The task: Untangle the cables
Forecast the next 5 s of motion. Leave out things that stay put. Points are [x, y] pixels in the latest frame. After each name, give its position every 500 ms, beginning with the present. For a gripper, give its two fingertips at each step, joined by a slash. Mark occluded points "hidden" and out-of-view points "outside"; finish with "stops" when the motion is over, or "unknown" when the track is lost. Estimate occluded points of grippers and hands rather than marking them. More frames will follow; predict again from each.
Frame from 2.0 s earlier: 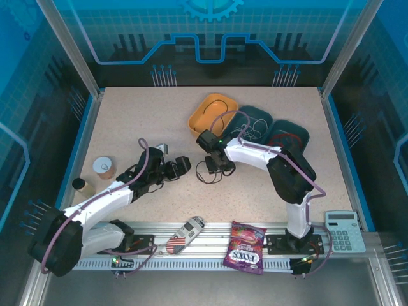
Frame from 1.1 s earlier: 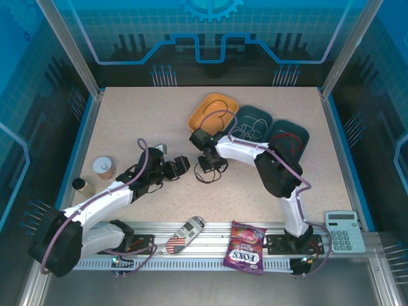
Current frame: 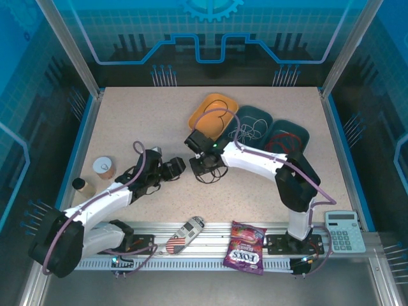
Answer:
black looped cable: [207, 172] [207, 172] [197, 168] [192, 165] [188, 164] [184, 163] [189, 157] [196, 150] [203, 143] [213, 111] [214, 114]
robot's left gripper: [164, 173]/[182, 165] [158, 176]/[175, 166] [158, 175]/[175, 165] [163, 172]/[177, 163] [164, 168]/[175, 159] [160, 162]/[167, 151] [168, 162]/[172, 155] [164, 155]/[165, 154] [158, 156]/[163, 151] [153, 160]/[166, 150] [150, 162]/[165, 151]
robot's right gripper: [197, 170]/[202, 168] [197, 178]/[203, 175] [196, 169]/[196, 168] [187, 162]/[187, 161] [182, 163]/[183, 163] [186, 163]/[187, 163] [183, 160]/[183, 160] [196, 153]/[196, 153] [209, 140]/[209, 140] [211, 103]/[211, 103] [209, 105]/[210, 105]

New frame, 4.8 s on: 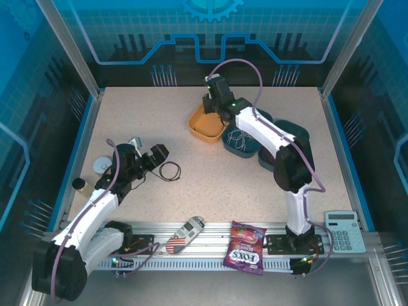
black looped cable: [215, 110] [212, 119] stops
robot's left gripper: [151, 161]/[166, 150] [150, 162]/[165, 152] [149, 162]/[164, 151] [148, 163]/[164, 153] [146, 163]/[162, 153] [141, 166]/[157, 155] [139, 170]/[155, 158] [139, 171]/[155, 159] [139, 172]/[155, 160] stops
robot's right gripper: [211, 99]/[211, 99] [208, 117]/[208, 117] [205, 124]/[205, 124] [207, 126]/[211, 125] [208, 118]/[214, 117] [178, 153]/[184, 149] [178, 171]/[183, 168] [175, 173]/[180, 171] [175, 173]/[180, 170] [179, 170]/[179, 170] [182, 168]/[182, 168]

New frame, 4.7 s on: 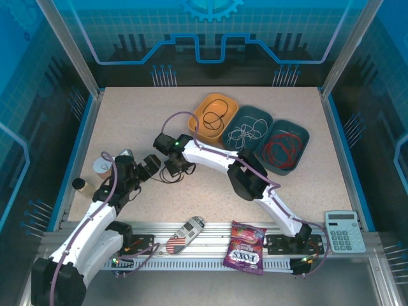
black coiled cable: [170, 174] [172, 168] [173, 163] [175, 159] [176, 157] [174, 156] [175, 156] [175, 158] stops
robot's left gripper: [140, 173]/[156, 160] [143, 174]/[159, 162] [148, 174]/[164, 162] [150, 173]/[165, 162] [151, 166]/[162, 159] [158, 167]/[167, 161] [161, 160]/[167, 155] [158, 158]/[166, 153] [163, 156]/[167, 154] [165, 154]/[165, 154] [165, 152]/[165, 152]
robot's right gripper: [180, 170]/[180, 170] [181, 163]/[181, 163] [183, 160]/[183, 160] [183, 153]/[183, 153] [187, 152]/[187, 152] [183, 152]/[183, 152] [182, 154]/[182, 154] [186, 155]/[186, 155] [183, 155]/[184, 155] [183, 156]/[183, 156] [188, 156]/[192, 155]

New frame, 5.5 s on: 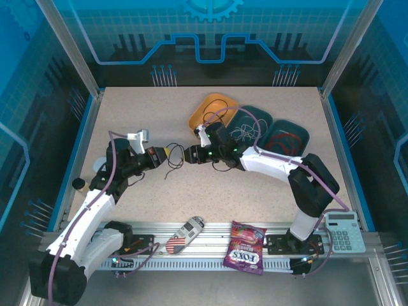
black coiled cable: [175, 159] [178, 155] [180, 152] [183, 147] [189, 129] [198, 117] [218, 94] [215, 96] [211, 108] [213, 113] [213, 116]
robot's left gripper: [168, 151]/[168, 151] [173, 148]/[173, 148] [171, 147]/[171, 147] [162, 156]/[162, 156] [156, 157]/[168, 152] [159, 154]/[175, 148] [162, 151]/[175, 149] [158, 152]/[172, 150] [158, 154]/[172, 151] stops
robot's right gripper: [185, 156]/[191, 155] [185, 151]/[190, 149] [190, 151]/[191, 151] [199, 138]/[199, 138] [203, 113]/[203, 112] [216, 97]/[217, 96] [226, 77]/[227, 77] [221, 83]/[222, 83] [220, 94]/[220, 94] [223, 108]/[224, 108] [220, 114]/[227, 114]

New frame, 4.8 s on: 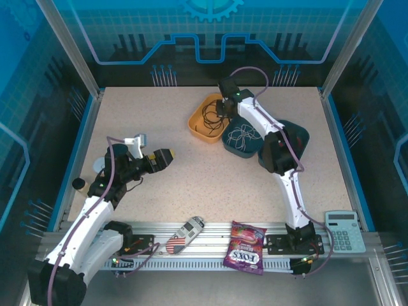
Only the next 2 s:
robot's left gripper: [158, 156]/[173, 153] [157, 156]/[172, 152] [148, 154]/[165, 147] [130, 154]/[151, 149] [123, 149]/[145, 147]
robot's right gripper: [222, 114]/[224, 114] [222, 110]/[232, 110] [235, 124]/[258, 122] [263, 152]/[288, 152] [277, 150]/[301, 152]

